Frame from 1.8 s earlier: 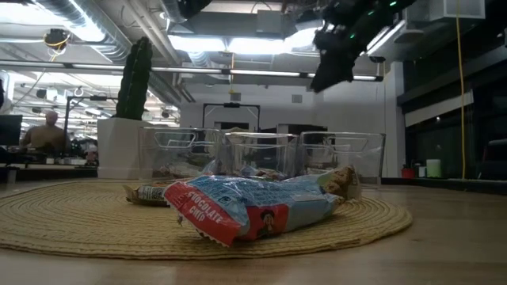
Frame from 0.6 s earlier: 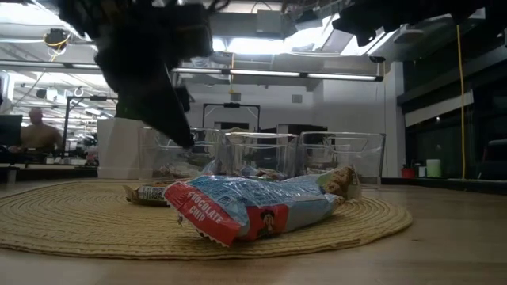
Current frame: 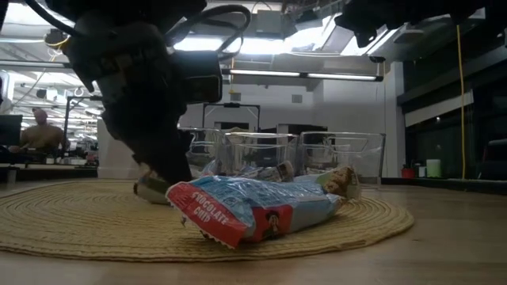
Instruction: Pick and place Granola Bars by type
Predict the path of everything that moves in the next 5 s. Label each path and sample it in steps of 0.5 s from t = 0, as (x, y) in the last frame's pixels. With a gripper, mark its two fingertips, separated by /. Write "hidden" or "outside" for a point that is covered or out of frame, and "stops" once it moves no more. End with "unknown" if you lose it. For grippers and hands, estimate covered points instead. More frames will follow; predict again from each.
white and gold wrapped granola bar: (214, 181) (238, 104) (252, 19) hidden hidden hidden hidden hidden (334, 25) (333, 67) (330, 109)
robot's left gripper: (190, 202)/(186, 193) (211, 110)/(210, 106) (229, 24)/(230, 22) outside outside outside outside outside outside outside outside
robot's right gripper: (343, 12)/(335, 23) (343, 12)/(335, 23) (342, 12)/(334, 23) outside/(308, 5) outside outside outside outside outside (335, 52)/(335, 52) (324, 118)/(325, 118)

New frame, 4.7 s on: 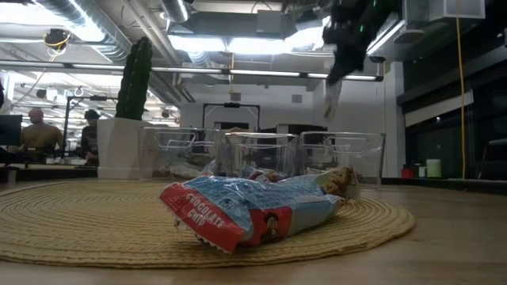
white and gold wrapped granola bar: (333, 95) (329, 118) (325, 141) (321, 165) (322, 170) (323, 175) stops
robot's left gripper: outside outside outside outside outside outside (256, 53)/(253, 35) (249, 137)/(245, 124) (253, 180)/(254, 177) (251, 185)/(249, 183) (260, 186)/(260, 184)
robot's right gripper: (328, 86)/(329, 86) (322, 127)/(322, 127) (322, 140)/(323, 140) (322, 140)/(324, 139) (320, 92)/(322, 92) (338, 42)/(337, 48) outside outside outside stops

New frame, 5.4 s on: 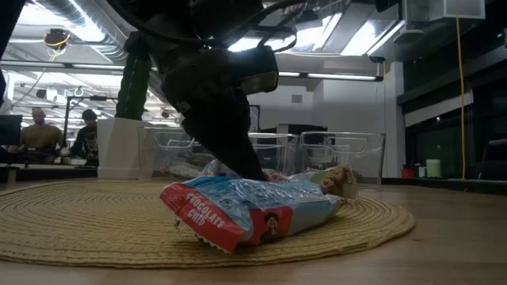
granola bar in clear and red wrapper: (307, 181) (306, 43) (255, 28) (204, 14) (176, 29) (187, 83) (202, 101) (206, 107) (196, 116) (174, 162) (172, 172)
robot's left gripper: (260, 182)/(260, 182) (272, 32)/(272, 32) outside (196, 5)/(196, 5) (152, 10)/(152, 10) (169, 73)/(169, 73) (185, 89)/(185, 89) (189, 97)/(189, 97) (180, 103)/(180, 103) (168, 120)/(169, 120) (185, 100)/(188, 97)
robot's right gripper: outside outside outside outside outside outside outside outside/(347, 3) (349, 5)/(345, 11) (341, 19)/(337, 24) (339, 25)/(335, 32)

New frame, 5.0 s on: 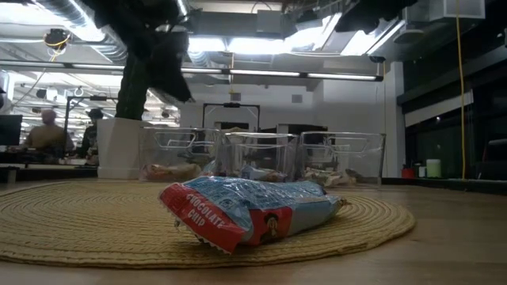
blue and red chocolate chip granola bar: (250, 211) (250, 211) (250, 211) (250, 211) (250, 211) (243, 208) (276, 134) (280, 86) (273, 49) (266, 11) (261, 5)
robot's left gripper: (185, 100)/(188, 97) (199, 77)/(201, 72) (201, 70)/(202, 64) (198, 67)/(198, 62) (197, 65)/(196, 59) (197, 65)/(196, 58) (197, 65)/(196, 58) (200, 59)/(199, 52) (231, 7)/outside (235, 7)/outside (252, 14)/outside
robot's right gripper: (339, 25)/(335, 32) (366, 1)/(353, 12) outside (397, 55)/(328, 71) (362, 150)/(288, 150) (345, 221)/(298, 212) (321, 149)/(317, 149) (330, 40)/(330, 41) (322, 30)/(321, 31) (294, 16)/(294, 17) (293, 16)/(293, 17)

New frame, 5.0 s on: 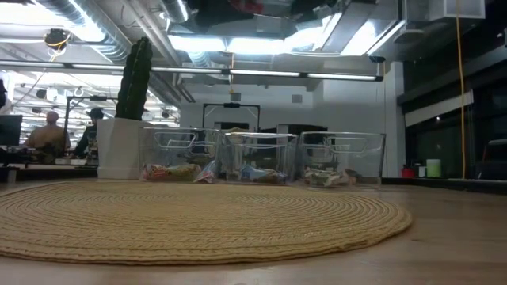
blue and red chocolate chip granola bar: (261, 5) (263, 7) (253, 1) (231, 12) (208, 22) (188, 44) (184, 109) (169, 166) stops
robot's left gripper: (252, 14)/outside (254, 5)/(255, 2) outside outside outside (192, 36)/(193, 36) (182, 109)/(183, 109) (188, 100)/(194, 97) outside outside (118, 9)/(118, 9)
robot's right gripper: (293, 16)/(293, 17) (292, 17)/(292, 17) outside/(310, 2) outside outside/(341, 2) (343, 1)/(342, 4) (353, 12)/(351, 15) (352, 11)/(350, 14) outside (401, 8)/(401, 8) (407, 29)/(407, 29)

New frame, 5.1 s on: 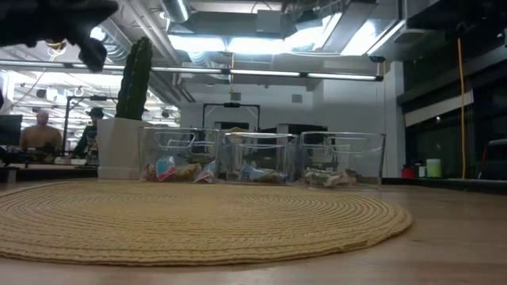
robot's left gripper: (117, 10)/(117, 9) (124, 46)/(124, 46) (131, 67)/(131, 67) stops
robot's right gripper: (407, 27)/(407, 27) (407, 22)/(406, 23) (408, 20)/(408, 21) (420, 24)/(420, 25) (404, 31)/(404, 32) (406, 69)/(406, 69) (411, 68)/(410, 68) stops

